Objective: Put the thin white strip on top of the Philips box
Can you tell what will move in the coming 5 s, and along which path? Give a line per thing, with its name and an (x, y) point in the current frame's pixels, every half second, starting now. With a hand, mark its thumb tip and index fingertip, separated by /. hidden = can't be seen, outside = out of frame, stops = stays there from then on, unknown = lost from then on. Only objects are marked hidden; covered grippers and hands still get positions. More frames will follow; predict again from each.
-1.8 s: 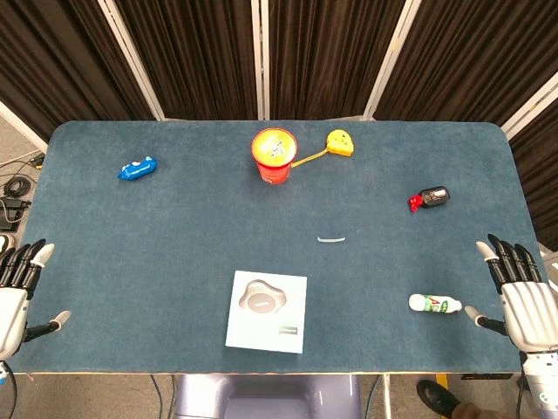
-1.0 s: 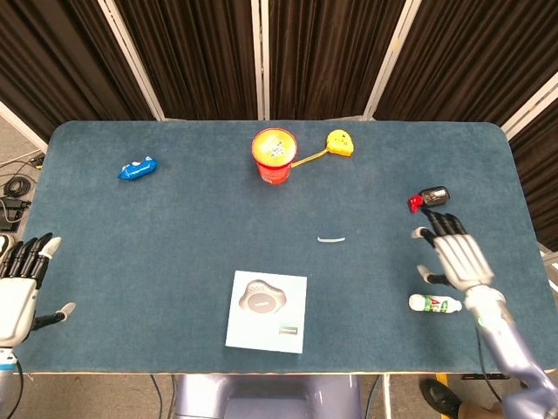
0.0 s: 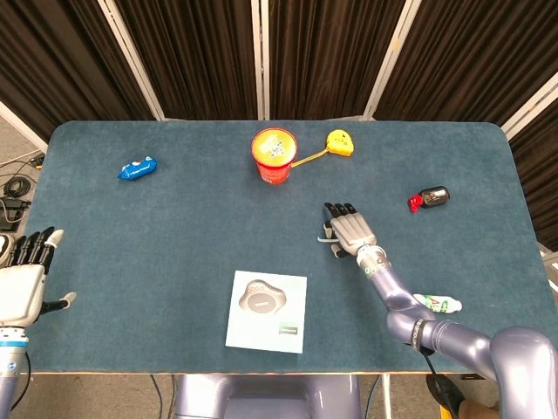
thin white strip: (331, 240) (330, 240) (316, 245) (281, 276) (260, 292) stops
left robot hand: (75, 294)/(63, 230) (75, 294)/(63, 231) (82, 298)/(71, 235) (84, 298)/(74, 235) (86, 299)/(77, 236) (91, 300)/(83, 236) (133, 275)/(146, 233) (199, 274)/(224, 258) (236, 292)/(258, 280) (248, 303)/(270, 286) (251, 305)/(270, 291)
right robot hand: (333, 246)/(329, 237) (335, 243)/(331, 236) (323, 244)/(316, 237) (286, 272)/(279, 266) (264, 291)/(255, 284) (278, 290)/(262, 276) (372, 271)/(350, 232) (443, 276)/(438, 218) (457, 285)/(465, 222) (460, 283)/(470, 220) (460, 283)/(472, 219)

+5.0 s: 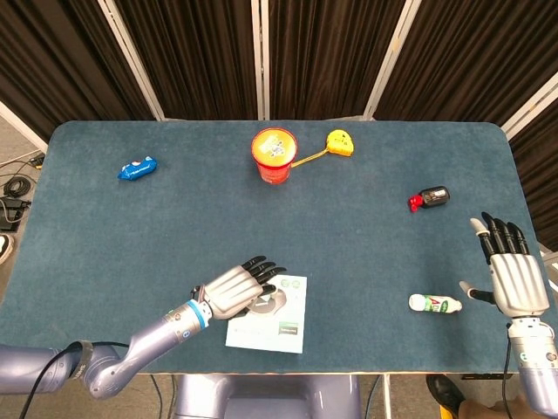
right robot hand: (460, 283)/(472, 219) (462, 282)/(473, 218) (463, 281)/(475, 217) (464, 280)/(477, 217) (465, 280)/(478, 216) (466, 279)/(480, 216) stops

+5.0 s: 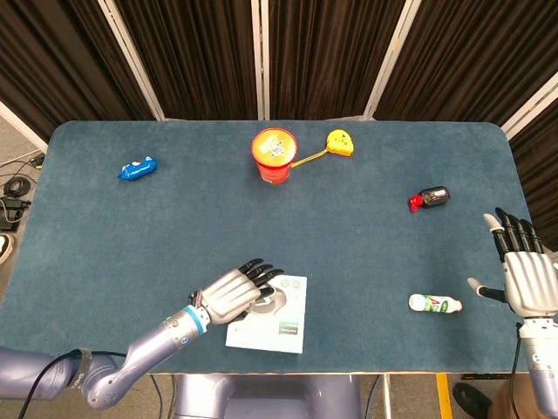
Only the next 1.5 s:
left robot hand: (249, 308)/(268, 294) (248, 307)/(266, 293) (231, 278)/(257, 254) (144, 280)/(146, 223)

